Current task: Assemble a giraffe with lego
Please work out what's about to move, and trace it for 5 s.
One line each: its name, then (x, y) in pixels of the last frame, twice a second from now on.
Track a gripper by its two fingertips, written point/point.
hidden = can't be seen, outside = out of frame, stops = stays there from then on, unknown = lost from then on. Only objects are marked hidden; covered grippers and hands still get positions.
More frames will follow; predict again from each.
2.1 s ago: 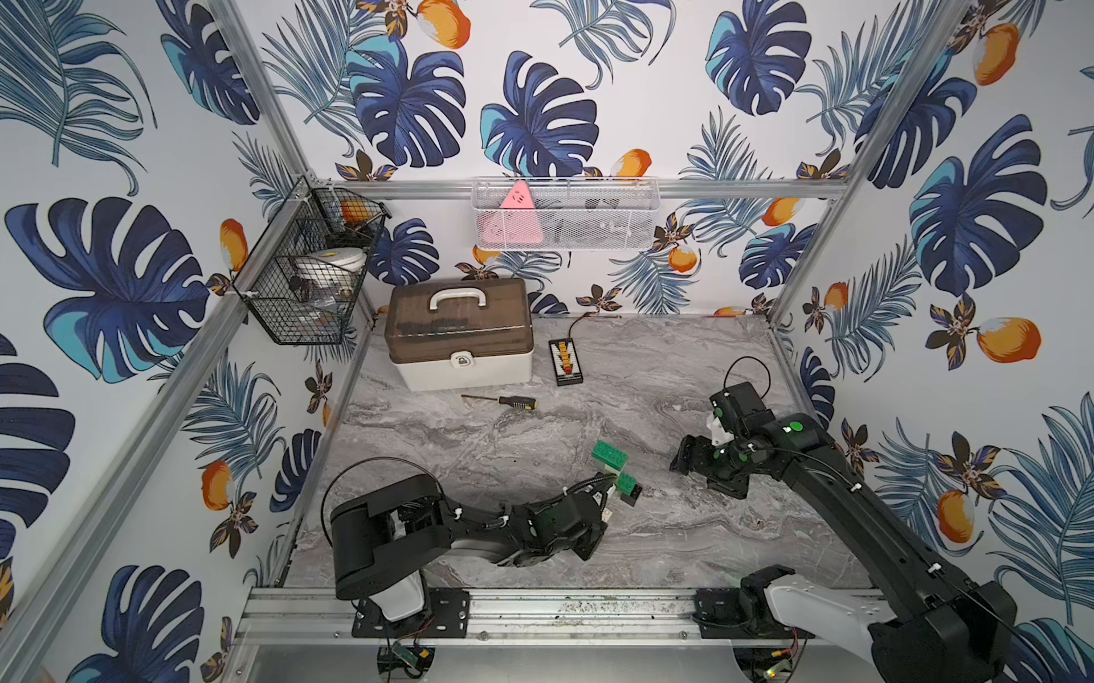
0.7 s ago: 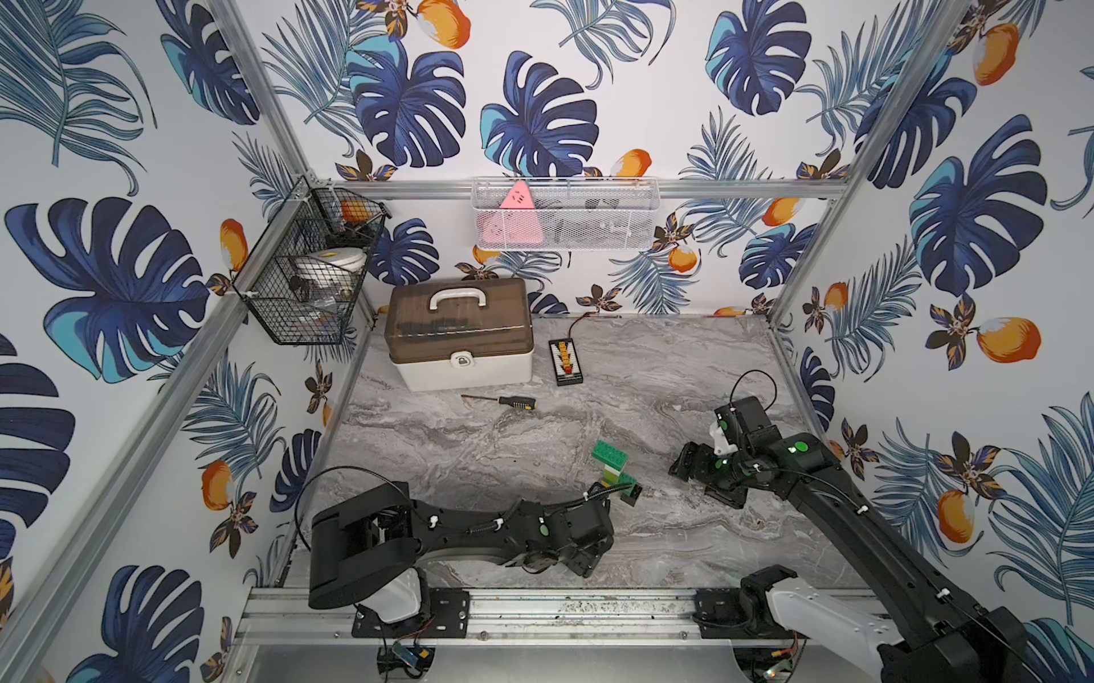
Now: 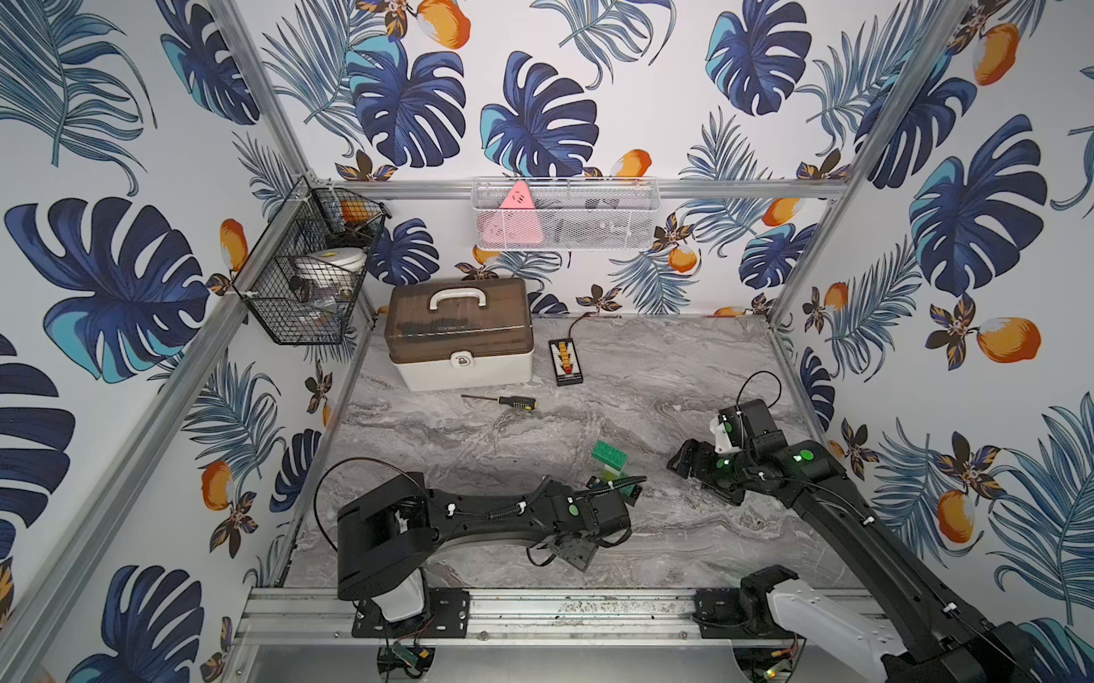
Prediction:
robot's left gripper: (555, 533)/(583, 551) (567, 532)/(595, 549) (574, 537)/(588, 545) (571, 528)/(586, 536) (593, 463)/(609, 471) (616, 456)/(630, 465) (611, 449)/(625, 458) stops

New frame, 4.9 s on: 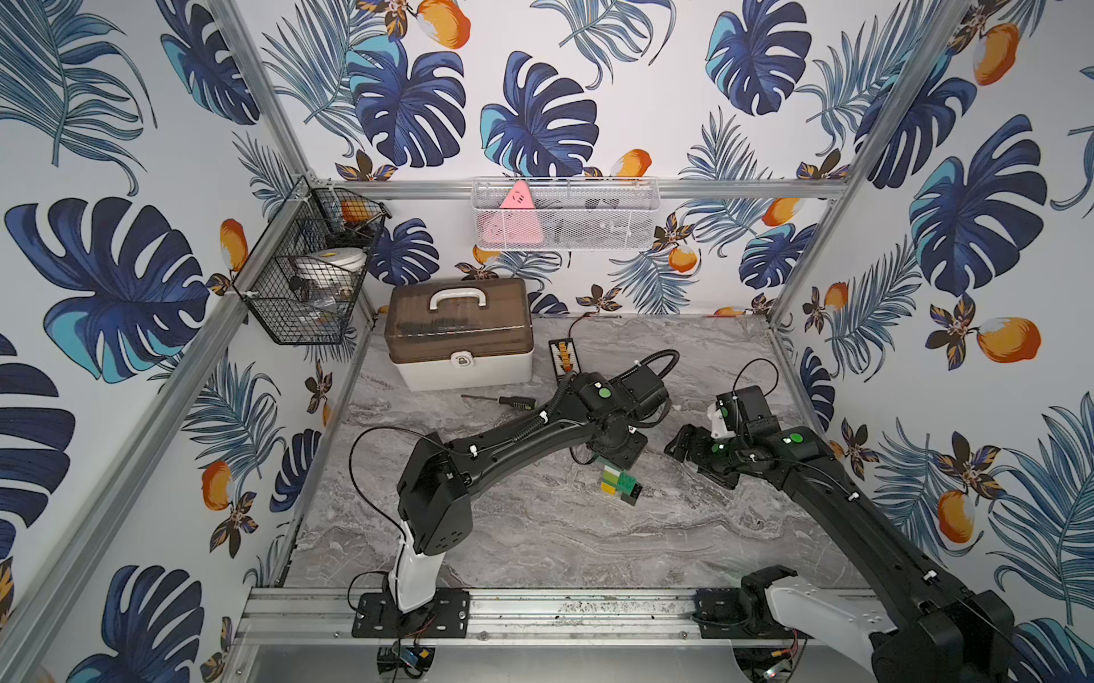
robot's left gripper: (612, 449)/(626, 458) (607, 447)/(622, 456) (609, 452)/(624, 460) (610, 453)/(624, 461) (610, 454)/(624, 463) (609, 457)/(624, 465) (609, 456)/(623, 465) (608, 457)/(622, 466) (603, 455)/(624, 468) (608, 451)/(630, 465) (561, 469)/(602, 495)

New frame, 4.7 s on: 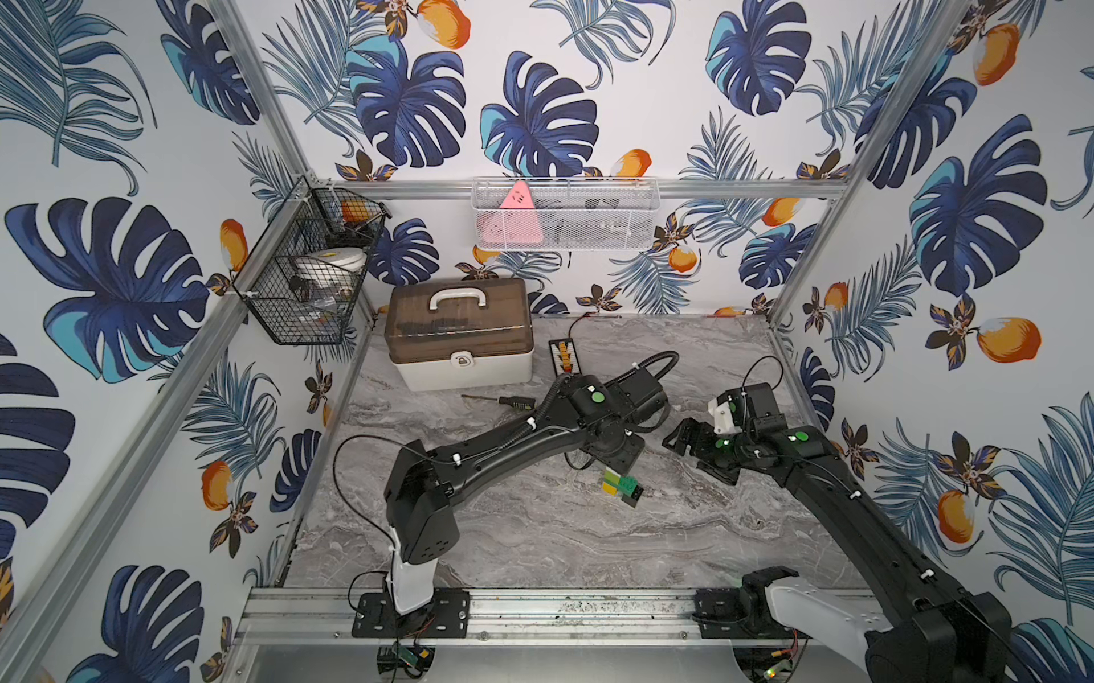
small white lego brick: hidden hidden (619, 454) (619, 454) (619, 454) (619, 453) (619, 441) (621, 417) hidden hidden hidden
multicolored lego giraffe body: (617, 473) (617, 473) (617, 473) (617, 473) (618, 473) (620, 474) (623, 467) (624, 449) (598, 472) (576, 494) (569, 510)
robot's left gripper: (603, 448)/(627, 463) (568, 477)/(607, 501) (579, 483)/(617, 504) (592, 475)/(625, 491) (599, 475)/(626, 489) (606, 471)/(627, 482) (611, 471)/(625, 478) (610, 443)/(626, 451) (586, 449)/(603, 457) (567, 476)/(582, 483) (563, 496)/(577, 504)
robot's right gripper: (664, 442)/(697, 464) (663, 440)/(700, 456) (661, 444)/(698, 459) (663, 448)/(700, 462) (666, 452)/(703, 466) (664, 454)/(702, 468) (664, 453)/(701, 467) (670, 430)/(708, 445) (689, 397)/(733, 412) (690, 393)/(736, 403) (691, 393)/(739, 400)

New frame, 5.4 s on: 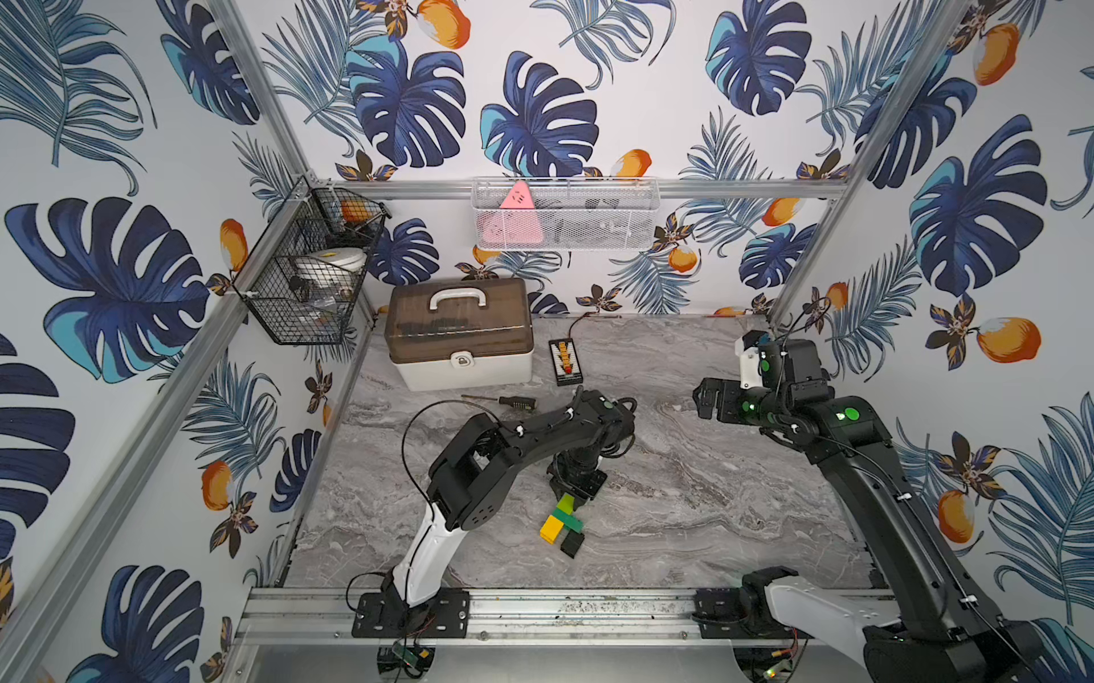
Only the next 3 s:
robot's left gripper: (561, 501)/(575, 509) (554, 488)/(586, 507) (529, 431)/(574, 439) (447, 410)/(488, 402) (430, 411)/(471, 406) stops
robot's right gripper: (695, 394)/(744, 399) (698, 393)/(747, 398) (686, 398)/(733, 402) (671, 410)/(709, 416) (676, 417)/(713, 416) stops

